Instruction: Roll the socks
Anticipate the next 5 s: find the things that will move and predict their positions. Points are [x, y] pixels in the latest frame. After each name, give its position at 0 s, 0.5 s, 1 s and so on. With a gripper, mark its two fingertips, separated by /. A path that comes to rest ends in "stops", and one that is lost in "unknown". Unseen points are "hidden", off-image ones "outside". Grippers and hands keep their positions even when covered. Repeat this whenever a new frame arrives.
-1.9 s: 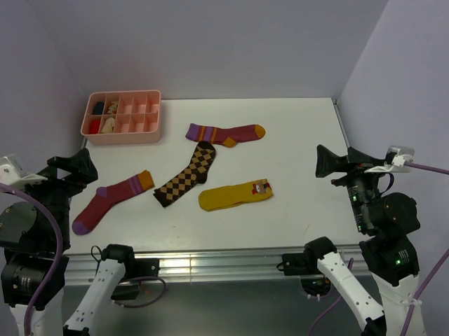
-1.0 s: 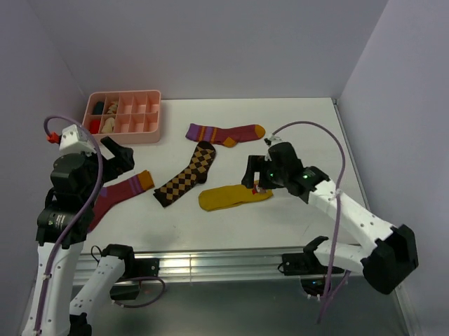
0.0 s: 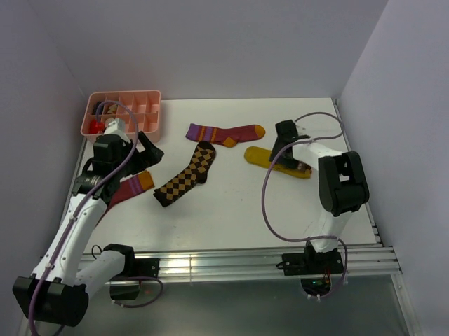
yellow cartoon sock: [278, 162] [284, 159] stops
brown argyle sock: [188, 176] [188, 176] [207, 176] [222, 174] [222, 174] [220, 169] stops
robot's left gripper: [142, 162]/[162, 152] [183, 171]/[202, 163] [209, 176]/[227, 167] [212, 159]/[234, 153] [161, 151]/[184, 150] [154, 152]/[177, 153] [146, 149]/[171, 150] [145, 148]/[170, 148] [144, 146]/[169, 147] [145, 147]/[170, 148] [165, 154]/[186, 161]
robot's right gripper: [274, 162]/[287, 167] [272, 145]/[287, 152] [261, 165]/[277, 169] [255, 161]/[270, 162] [225, 165]/[233, 162] [215, 159]/[223, 155] [217, 185]/[226, 176] [214, 211]/[221, 199] [213, 213]/[218, 203] [214, 205]/[214, 205] [211, 197]/[211, 197]

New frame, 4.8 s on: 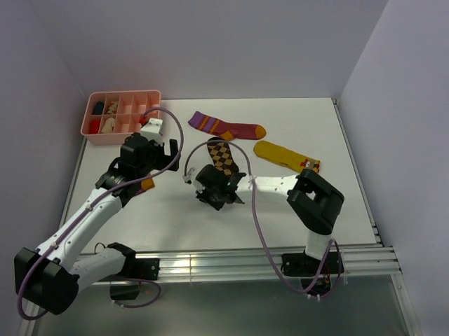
robot's left gripper: [156, 150]/[179, 154] [183, 170]/[201, 180] [195, 187]/[207, 195] [201, 186]/[210, 192] [202, 187]/[209, 189] [197, 190]/[205, 190] [199, 187]/[207, 189] [199, 190]/[208, 192] [196, 187]/[204, 185] [198, 194]/[205, 190] [201, 192]/[203, 190]

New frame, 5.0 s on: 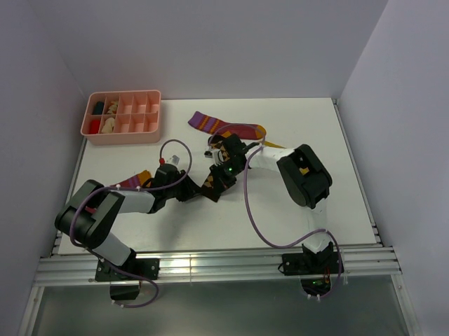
robot's left gripper: [201, 192]/[203, 190] [202, 189]/[202, 189] [200, 183]/[200, 183] [200, 186]/[200, 186] [200, 186]/[200, 186] [197, 185]/[199, 184] [187, 169]/[195, 170] [195, 187]/[200, 193] [204, 190]/[208, 198] [207, 192]/[210, 201] [212, 184]/[215, 193]
robot's right gripper: [214, 196]/[214, 196] [211, 197]/[214, 195] [215, 194]/[221, 187] [206, 194]/[211, 188] [207, 197]/[212, 191] [208, 192]/[208, 192] [207, 191]/[207, 191] [212, 195]/[212, 195] [219, 199]/[219, 199] [222, 199]/[222, 199] [225, 190]/[225, 190]

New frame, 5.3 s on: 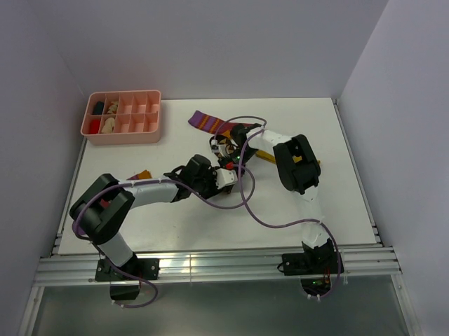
robot's left gripper: [215, 183]/[218, 192] [219, 186]/[221, 194] [216, 185]/[217, 192] [197, 164]/[203, 169] [186, 169]/[195, 165] [193, 176]/[200, 172] [196, 173]/[202, 169] [200, 169]/[200, 169] [198, 166]/[198, 166] [197, 171]/[197, 171] [197, 171]/[197, 171]
robot's right gripper: [225, 190]/[225, 190] [225, 190]/[225, 190] [225, 190]/[225, 190] [224, 191]/[224, 191] [214, 185]/[214, 185] [206, 180]/[206, 180] [205, 180]/[205, 180] [206, 178]/[210, 178] [200, 179]/[207, 174] [200, 183]/[207, 179] [197, 181]/[201, 178]

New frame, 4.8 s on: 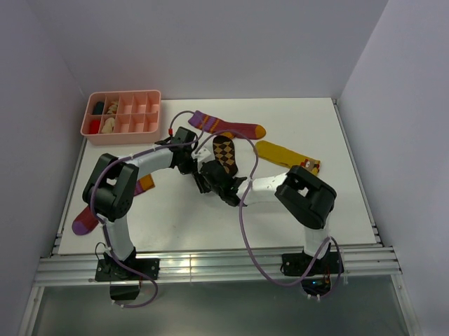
brown argyle sock: [221, 162] [221, 163] [222, 164] [224, 165] [225, 165] [226, 165] [229, 166] [230, 167] [232, 167] [231, 168] [228, 171]
robot's left gripper: [197, 171]/[197, 171] [197, 171]/[197, 171] [188, 175]/[195, 171] [197, 176]/[202, 171] [197, 184]/[202, 180] [201, 182]/[205, 178] [206, 177]/[210, 174] [211, 172]/[211, 172] [206, 168]/[206, 168] [205, 170]/[205, 170] [204, 173]/[204, 173]
robot's right gripper: [196, 180]/[203, 176] [199, 181]/[199, 181] [207, 183]/[207, 183] [212, 185]/[212, 185] [212, 185]/[212, 185] [212, 185]/[212, 185] [212, 185]/[212, 185] [213, 181]/[216, 182] [215, 191]/[223, 188] [210, 186]/[221, 181] [222, 168]/[233, 168]

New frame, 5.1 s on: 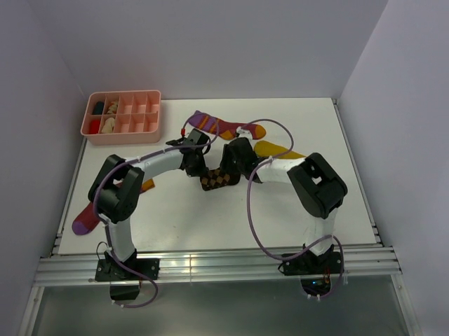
robot's left gripper: [202, 175]/[202, 175] [201, 177]/[201, 177] [202, 177]/[202, 177] [202, 177]/[202, 177] [202, 177]/[202, 177] [201, 177]/[204, 176] [194, 174]/[206, 168] [203, 179]/[212, 174] [202, 182]/[211, 175] [209, 178]/[211, 177] [211, 176]/[211, 176]
robot's right gripper: [222, 164]/[233, 165] [220, 157]/[231, 159] [224, 172]/[235, 169] [199, 185]/[209, 179] [200, 188]/[209, 183] [208, 186]/[208, 186] [217, 187]/[217, 187] [218, 188]/[218, 188] [218, 189]/[218, 189] [218, 189]/[218, 189] [219, 187]/[226, 188]

